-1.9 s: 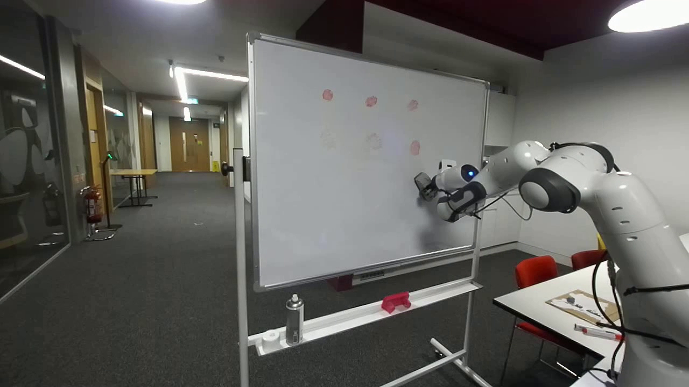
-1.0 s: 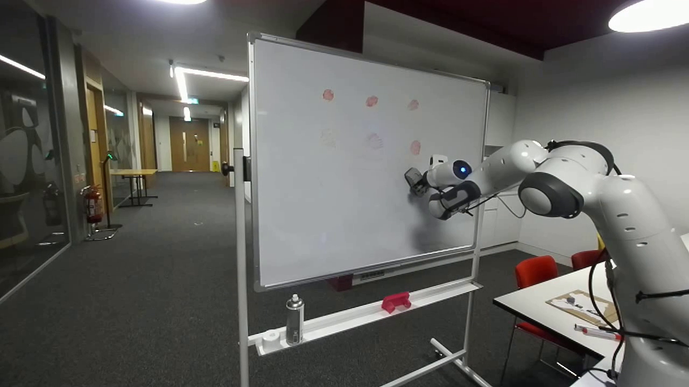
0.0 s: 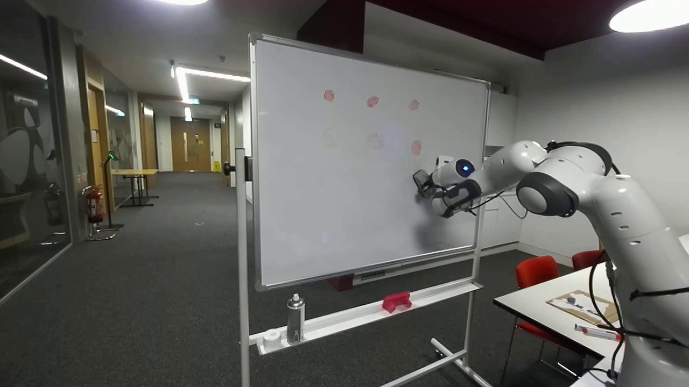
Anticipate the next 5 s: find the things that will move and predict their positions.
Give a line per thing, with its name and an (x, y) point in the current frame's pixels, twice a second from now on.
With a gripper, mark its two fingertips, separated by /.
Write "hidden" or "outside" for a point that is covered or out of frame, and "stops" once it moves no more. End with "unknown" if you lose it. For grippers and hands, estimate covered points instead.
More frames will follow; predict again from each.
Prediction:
grey whiteboard eraser: (424, 184) (425, 186) (421, 185) (413, 181) (414, 180) (420, 180) (427, 178) (433, 177) (430, 178) (419, 180) (407, 185)
gripper: (429, 181)/(420, 188) (430, 182)/(422, 190) (428, 182)/(420, 189) (418, 177)/(410, 185) (417, 177)/(409, 185) (425, 176)/(418, 185) (432, 175)/(425, 183) (439, 173)/(432, 182) (435, 174)/(429, 183) (425, 175)/(418, 185) (412, 180)/(406, 190)

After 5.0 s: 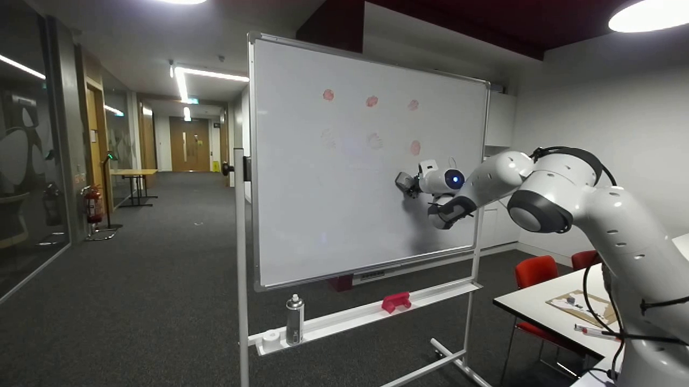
grey whiteboard eraser: (407, 185) (407, 184) (417, 177) (429, 170) (433, 168) (427, 172) (418, 178) (408, 183) (402, 190) (410, 200) (426, 210)
gripper: (412, 180)/(406, 190) (412, 179)/(407, 189) (419, 172)/(414, 183) (437, 160)/(431, 170) (437, 162)/(432, 172) (433, 166)/(428, 176) (422, 172)/(417, 183) (410, 178)/(406, 189) (405, 183)/(401, 194) (407, 197)/(402, 207) (429, 208)/(423, 219)

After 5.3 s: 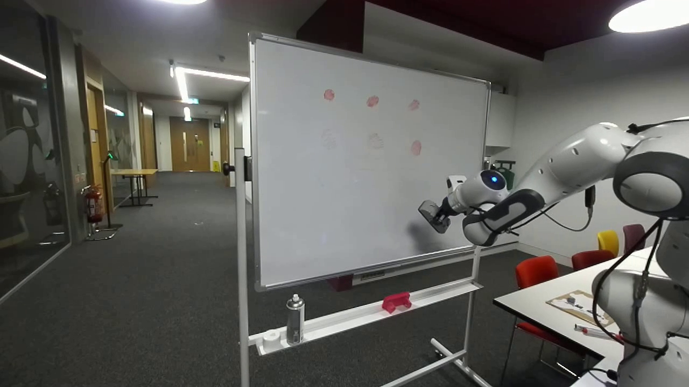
grey whiteboard eraser: (434, 216) (441, 218) (454, 219) (467, 220) (476, 221) (481, 223) (495, 228) (514, 235) (525, 245) (528, 249) (532, 252)
gripper: (437, 211)/(431, 221) (442, 213)/(434, 222) (447, 214)/(439, 221) (468, 214)/(457, 218) (483, 219)/(471, 220) (482, 221)/(470, 222) (504, 228)/(491, 227) (520, 237)/(507, 235) (533, 246)/(519, 247) (537, 249)/(524, 250) (536, 250)/(523, 252)

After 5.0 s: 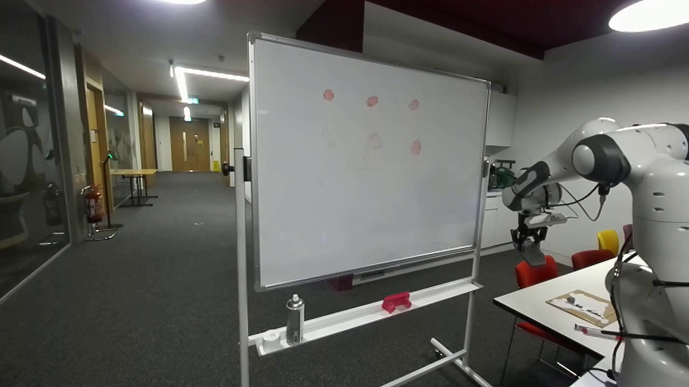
grey whiteboard eraser: (532, 252) (538, 259) (541, 266) (539, 272) (536, 280) (534, 288) (532, 296) (531, 300) stops
gripper: (536, 250)/(523, 252) (542, 255)/(531, 258) (544, 265)/(533, 268) (542, 267)/(532, 271) (538, 277)/(529, 280) (537, 283)/(528, 287) (535, 291)/(527, 295) (534, 296)/(525, 300) stops

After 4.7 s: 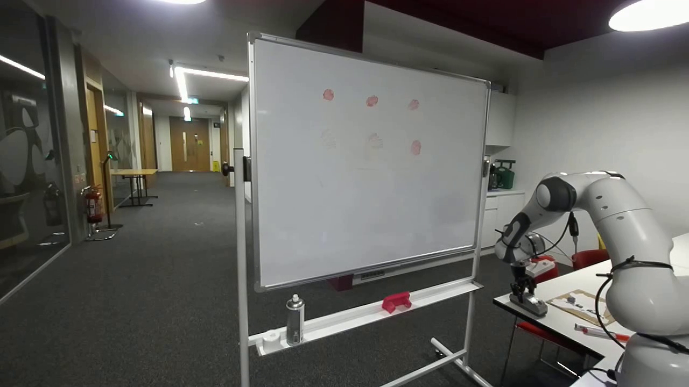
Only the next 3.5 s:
gripper: (532, 298)/(524, 303) (535, 294)/(522, 302) (530, 289)/(519, 298) (527, 287)/(517, 297) stops

